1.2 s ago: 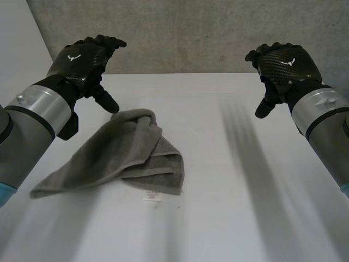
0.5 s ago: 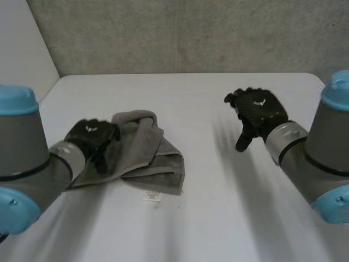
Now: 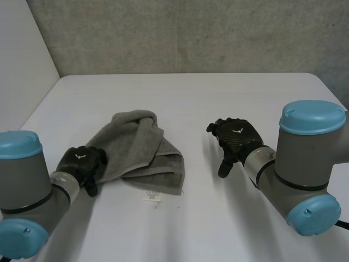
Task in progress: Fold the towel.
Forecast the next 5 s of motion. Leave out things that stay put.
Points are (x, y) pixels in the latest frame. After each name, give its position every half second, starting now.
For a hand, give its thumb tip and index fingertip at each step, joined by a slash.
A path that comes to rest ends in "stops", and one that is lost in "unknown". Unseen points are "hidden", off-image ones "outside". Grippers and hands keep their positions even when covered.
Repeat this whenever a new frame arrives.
gray towel: (121, 155) (115, 154) (120, 142) (124, 139) (144, 132) (167, 123) (177, 108) (182, 121) (187, 134) (192, 146) (188, 138)
left robot hand: (93, 193)/(104, 162) (74, 139)/(80, 127) (72, 82)/(83, 72) (58, 86)/(67, 76) (80, 85)/(87, 75) (107, 83)/(114, 73) (111, 117)/(119, 104) (110, 131)/(119, 117) (110, 145)/(118, 130) (109, 159)/(118, 143) (112, 163)/(120, 147)
right robot hand: (222, 175)/(208, 130) (203, 162)/(195, 117) (153, 165)/(155, 126) (188, 133)/(190, 112) (219, 91)/(216, 75) (240, 61)/(232, 45) (236, 116)/(224, 101) (248, 148)/(237, 127) (260, 180)/(250, 153) (272, 213)/(263, 179) (282, 175)/(275, 156)

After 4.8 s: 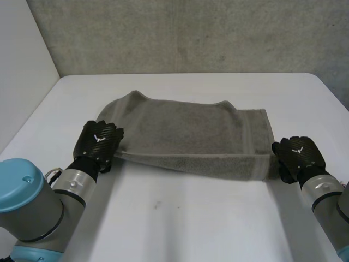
gray towel: (189, 137) (186, 140) (188, 136) (189, 137) (189, 137) (190, 138) (190, 138) (193, 136) (193, 156) (189, 90) (186, 104)
left robot hand: (111, 159)/(119, 145) (112, 168)/(122, 152) (93, 166)/(100, 151) (96, 167)/(103, 152) (99, 168)/(107, 154) (103, 170)/(111, 156) (106, 174)/(116, 160) (75, 144)/(82, 132) (61, 125)/(67, 116) (47, 35)/(53, 27) (70, 86)/(76, 77)
right robot hand: (282, 174)/(276, 155) (282, 177)/(273, 158) (309, 166)/(303, 149) (310, 167)/(304, 150) (311, 168)/(305, 152) (312, 170)/(305, 153) (311, 171)/(304, 154) (322, 162)/(315, 145) (332, 127)/(322, 111) outside (289, 126)/(282, 112)

